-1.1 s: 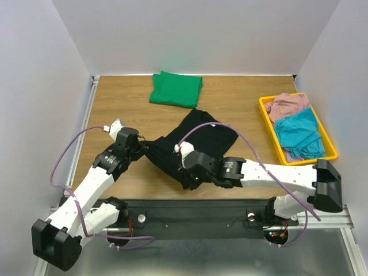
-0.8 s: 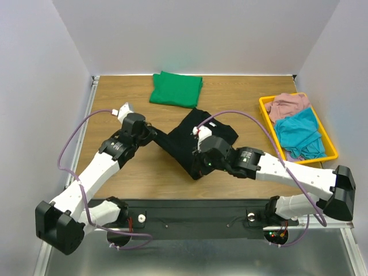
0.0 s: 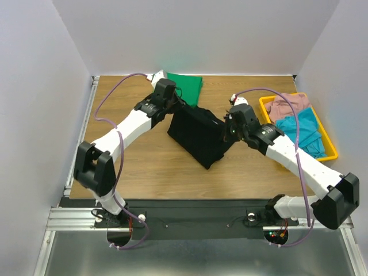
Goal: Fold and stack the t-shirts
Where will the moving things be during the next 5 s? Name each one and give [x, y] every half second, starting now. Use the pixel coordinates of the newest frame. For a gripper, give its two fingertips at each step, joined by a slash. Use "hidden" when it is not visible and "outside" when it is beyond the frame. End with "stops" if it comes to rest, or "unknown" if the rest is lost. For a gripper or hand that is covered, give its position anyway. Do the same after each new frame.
black t-shirt: [201, 135] [206, 129] [207, 130] [205, 130] [203, 138] [201, 153] [200, 157] [201, 155] [202, 143] [199, 120] [188, 102]
robot's left gripper: [181, 102]/[182, 102] [199, 98]/[199, 98] [190, 100]/[206, 95] [186, 119]/[203, 115] [179, 150]/[195, 145] [168, 157]/[186, 152] [162, 154]/[180, 150] [175, 153]/[178, 152] [184, 134]/[185, 134] [184, 96]/[186, 96] [175, 77]/[176, 77]
robot's right gripper: [224, 134]/[224, 134] [235, 130]/[235, 130] [229, 121]/[248, 124] [201, 143]/[217, 142] [204, 156]/[219, 154] [210, 155]/[225, 151] [214, 150]/[230, 146] [215, 150]/[231, 146] [220, 147]/[238, 144] [227, 143]/[246, 141] [229, 143]/[248, 142]

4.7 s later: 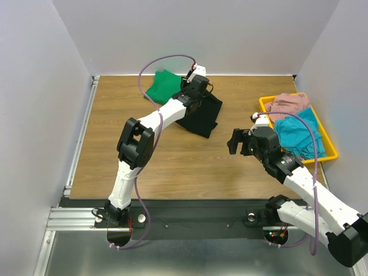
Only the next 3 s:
black t-shirt: [198, 113] [180, 94] [178, 90] [176, 87] stops
robot's left gripper: [183, 91]/[184, 91] [169, 68]/[171, 69] [167, 60]/[168, 60] [150, 65]/[167, 67] [143, 59]/[162, 58] [142, 101]/[161, 95] [132, 141]/[148, 130]
robot's right gripper: [228, 142]/[247, 141] [229, 144]/[248, 143] [229, 144]/[248, 143] [230, 144]/[249, 144] [231, 141]/[250, 142] [231, 146]/[250, 148] [236, 146]/[255, 150]

